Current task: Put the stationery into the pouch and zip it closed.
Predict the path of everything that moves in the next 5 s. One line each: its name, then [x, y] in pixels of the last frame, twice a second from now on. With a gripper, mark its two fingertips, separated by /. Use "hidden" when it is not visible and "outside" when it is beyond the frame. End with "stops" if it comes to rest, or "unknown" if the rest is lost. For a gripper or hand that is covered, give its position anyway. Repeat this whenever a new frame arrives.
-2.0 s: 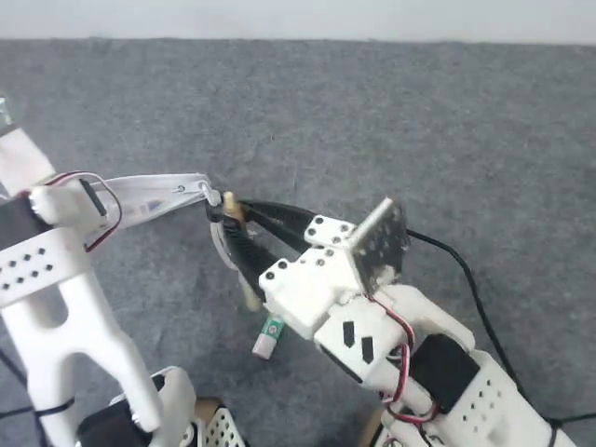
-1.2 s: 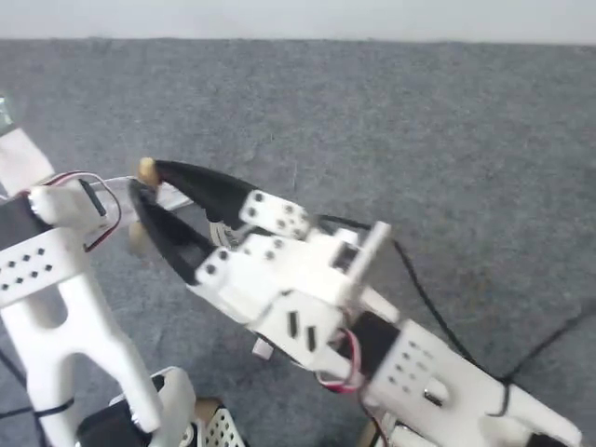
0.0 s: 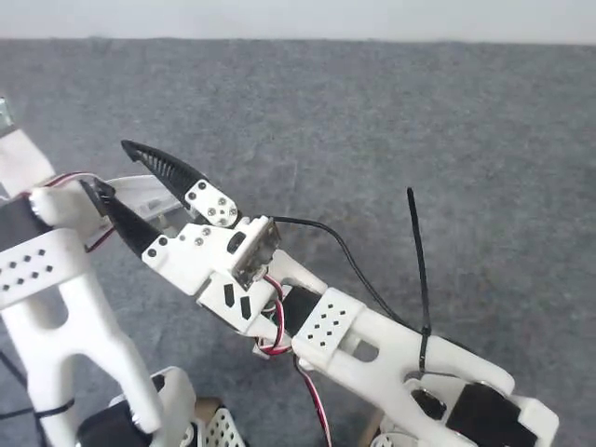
beige pen: [177, 245] [177, 245] [177, 245] [177, 245] [177, 245] [179, 246] [183, 245] [188, 224] [149, 171] [126, 177] [131, 195]
right gripper: [94, 180]/[122, 141] [101, 183]/[128, 142] [163, 236]/[190, 208] [161, 246]/[202, 201] [158, 256]/[213, 195] [162, 251]/[202, 209] [170, 237]/[184, 226] [173, 210]/[193, 195] [138, 157]/[168, 142] [113, 162]/[135, 151] [112, 171]/[142, 147]

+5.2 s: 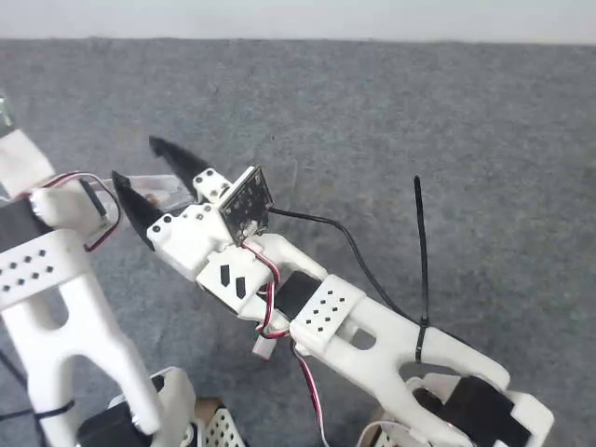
green and white glue stick: [274, 325] [274, 325] [274, 325] [274, 325] [274, 325] [274, 325] [280, 320] [285, 316] [285, 293] [276, 271] [256, 243]
right gripper: [113, 170]/[150, 137] [117, 173]/[166, 131] [149, 194]/[198, 153] [227, 258]/[274, 223] [255, 303]/[297, 276] [258, 312]/[298, 300] [269, 304]/[290, 302] [272, 301]/[294, 298] [274, 278]/[296, 271] [266, 255]/[288, 240] [247, 229]/[273, 211]

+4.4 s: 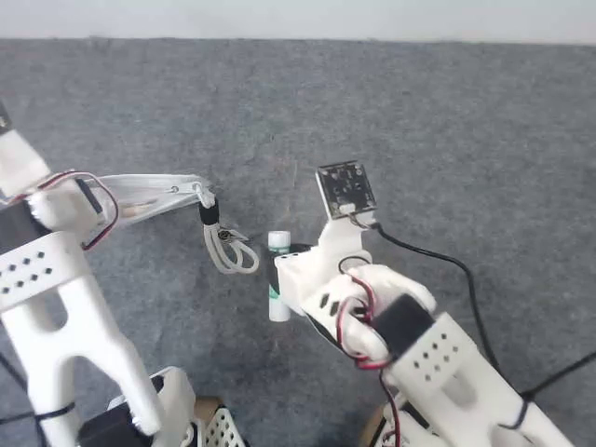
green and white glue stick: [279, 277] [260, 249] [241, 221] [173, 207] [126, 183] [131, 183] [137, 184] [141, 186] hidden hidden hidden
right gripper: [270, 260]/[291, 246] [251, 234]/[276, 217] [232, 208]/[261, 188] [161, 206]/[198, 177] [116, 193]/[141, 158] [119, 186]/[144, 160] [124, 181]/[153, 153] [127, 192]/[162, 151] [131, 210]/[166, 165] [148, 216]/[184, 171] [182, 231]/[217, 195]

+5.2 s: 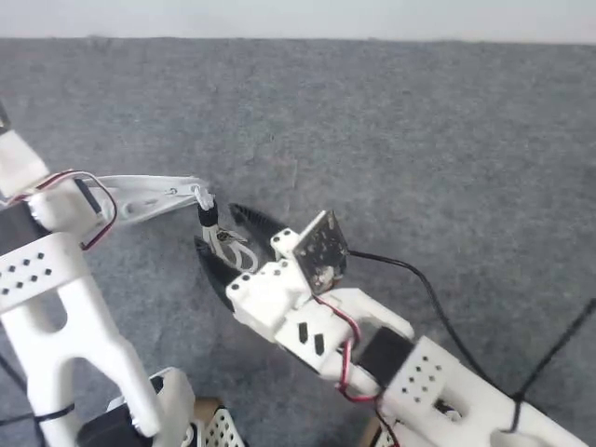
translucent mesh zipper pouch: [133, 203] [133, 203] [133, 203] [133, 203] [138, 210] [153, 206] [186, 215] [223, 227] [261, 240] [283, 232] [297, 222]
left gripper: [88, 220]/[93, 214] [88, 220]/[93, 214] [88, 220]/[93, 214] [88, 220]/[93, 214] [90, 219]/[95, 213] [111, 209]/[117, 204] [126, 202]/[152, 200] [138, 197]/[188, 197] [149, 191]/[225, 194] [151, 209]/[229, 219] [162, 232]/[237, 259]
right gripper: [196, 237]/[231, 204] [197, 223]/[231, 195] [193, 210]/[227, 185] [190, 210]/[213, 198] [192, 259]/[207, 245] [195, 302]/[206, 290] [202, 307]/[212, 296] [211, 304]/[220, 292] [219, 301]/[228, 289] [248, 271]/[259, 260] [276, 243]/[289, 232]

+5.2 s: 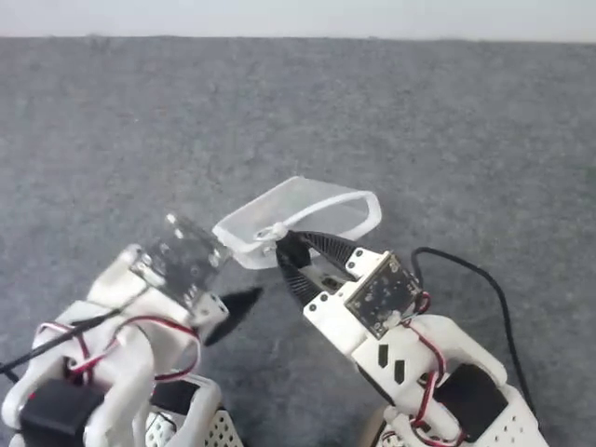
translucent mesh zipper pouch: [298, 222] [298, 222] [298, 221] [287, 206] [280, 197] stops
left gripper: [184, 240]/[263, 288] [214, 227]/[277, 276] [243, 223]/[285, 268] [253, 226]/[274, 248] [251, 227]/[265, 238] stops
right gripper: [277, 242]/[290, 232] [277, 242]/[290, 232] [277, 242]/[290, 232] [283, 233]/[296, 222] [284, 237]/[302, 221] [282, 252]/[305, 230] [279, 268]/[309, 239] [266, 268]/[288, 245] [260, 258]/[277, 242] [265, 248]/[282, 234] [270, 240]/[286, 226]

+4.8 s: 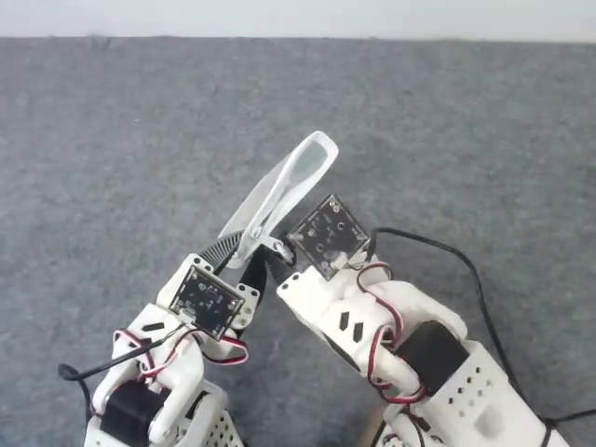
translucent mesh zipper pouch: [278, 197] [280, 196] [278, 194] [277, 192] [277, 190] [320, 172] [342, 183] [348, 193] [360, 222] stops
beige pen: hidden hidden hidden hidden hidden hidden [304, 204] [309, 207] [325, 218] stops
green and white glue stick: hidden hidden hidden hidden hidden hidden [300, 189] [305, 192] [320, 202] stops
left gripper: [248, 229]/[263, 241] [249, 229]/[264, 239] [251, 229]/[265, 238] [253, 228]/[266, 237] [254, 227]/[266, 237] [253, 234]/[260, 237] [254, 233]/[259, 236] [252, 232]/[257, 235] [238, 228]/[243, 230] [206, 215]/[211, 217] [200, 232]/[207, 232]
right gripper: [264, 250]/[281, 235] [279, 226]/[294, 212] [298, 191]/[313, 179] [316, 157]/[332, 146] [328, 134]/[343, 125] [402, 112]/[417, 107] [407, 112]/[424, 111] [411, 114]/[444, 127] [410, 121]/[446, 130] [413, 170]/[451, 170] [406, 205]/[441, 206]

